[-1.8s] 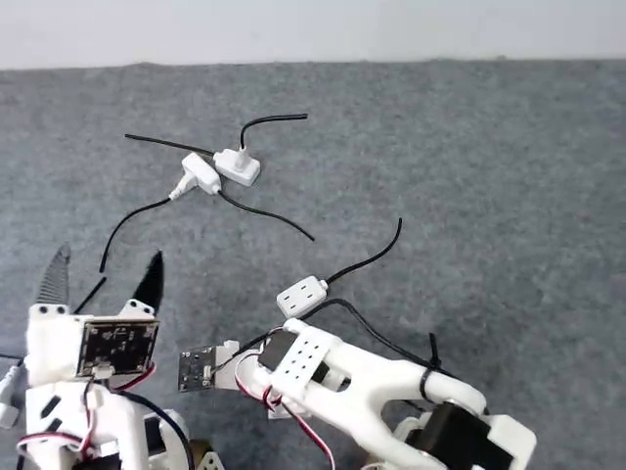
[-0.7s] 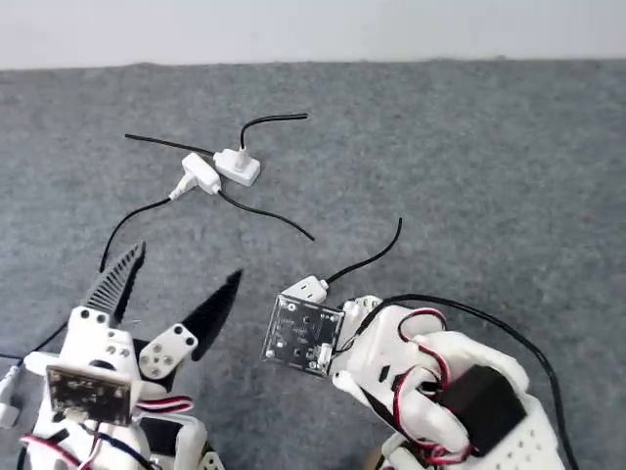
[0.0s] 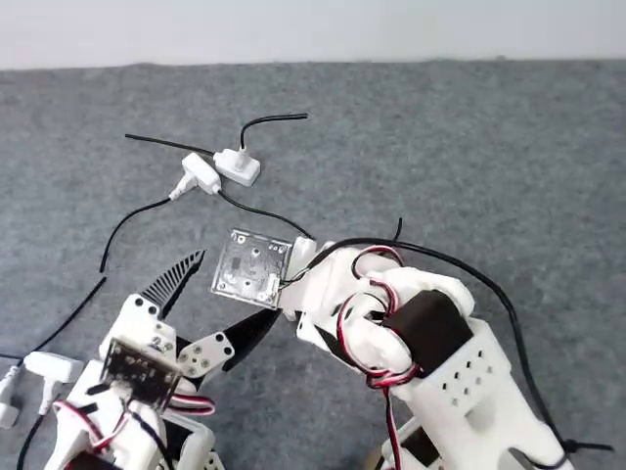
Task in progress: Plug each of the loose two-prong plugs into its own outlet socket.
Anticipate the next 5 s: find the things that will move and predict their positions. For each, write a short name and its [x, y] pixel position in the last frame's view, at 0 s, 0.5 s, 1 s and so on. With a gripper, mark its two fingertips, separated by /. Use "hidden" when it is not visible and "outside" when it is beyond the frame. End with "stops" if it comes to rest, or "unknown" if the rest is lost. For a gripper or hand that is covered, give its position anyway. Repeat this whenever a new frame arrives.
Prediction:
left gripper: [205, 249]/[284, 306] [212, 249]/[281, 311] [218, 251]/[281, 315] [218, 253]/[280, 317] [172, 245]/[245, 276] [116, 237]/[196, 226] [116, 235]/[195, 223] [118, 235]/[196, 223] [118, 236]/[196, 225] [122, 236]/[198, 226] [125, 237]/[201, 226]
right gripper: [298, 310]/[305, 296] [295, 324]/[300, 310] [294, 332]/[299, 317] [295, 333]/[300, 318] [287, 319]/[294, 305] [277, 288]/[288, 277] [283, 278]/[294, 268] [291, 283]/[303, 273] [287, 289]/[298, 279] [286, 294]/[298, 284] [285, 299]/[297, 289]

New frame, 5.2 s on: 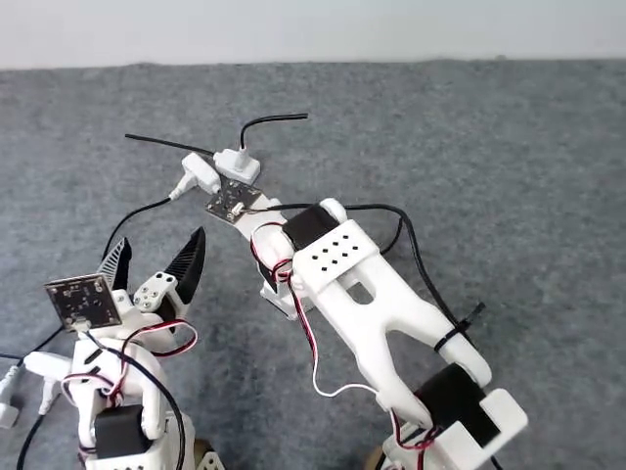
white outlet socket with black cord: [302, 297] [301, 295] [298, 290] [298, 290] [298, 290] [297, 290] [297, 289] [297, 287] stops
right gripper: [285, 301]/[296, 291] [284, 298]/[296, 288] [283, 292]/[294, 282] [283, 293]/[294, 283] [281, 292]/[293, 282] [281, 292]/[293, 283] [282, 293]/[294, 283] [282, 291]/[294, 281] [281, 288]/[296, 277] [276, 278]/[304, 259] [272, 268]/[312, 242]

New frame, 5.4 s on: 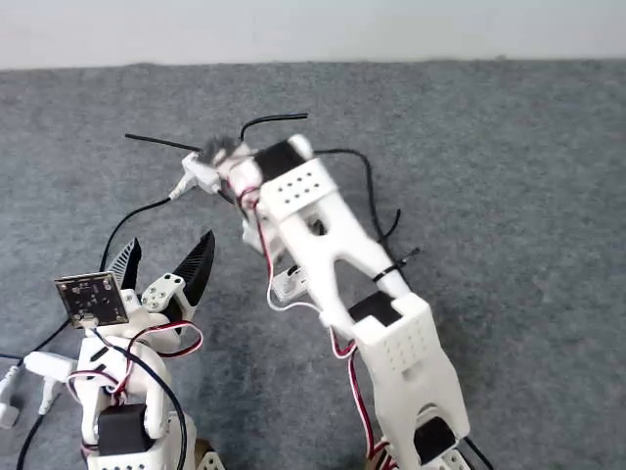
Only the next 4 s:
left gripper: [136, 237]/[212, 229] [132, 239]/[213, 239] [128, 241]/[213, 250] [143, 263]/[223, 280] [167, 291]/[241, 306] [183, 306]/[254, 320] [191, 311]/[262, 328] stops
right gripper: [268, 259]/[319, 228] [328, 271]/[390, 230] [387, 283]/[460, 233] [422, 296]/[500, 263] [436, 312]/[514, 291] [442, 330]/[513, 317] [445, 344]/[503, 339] stops

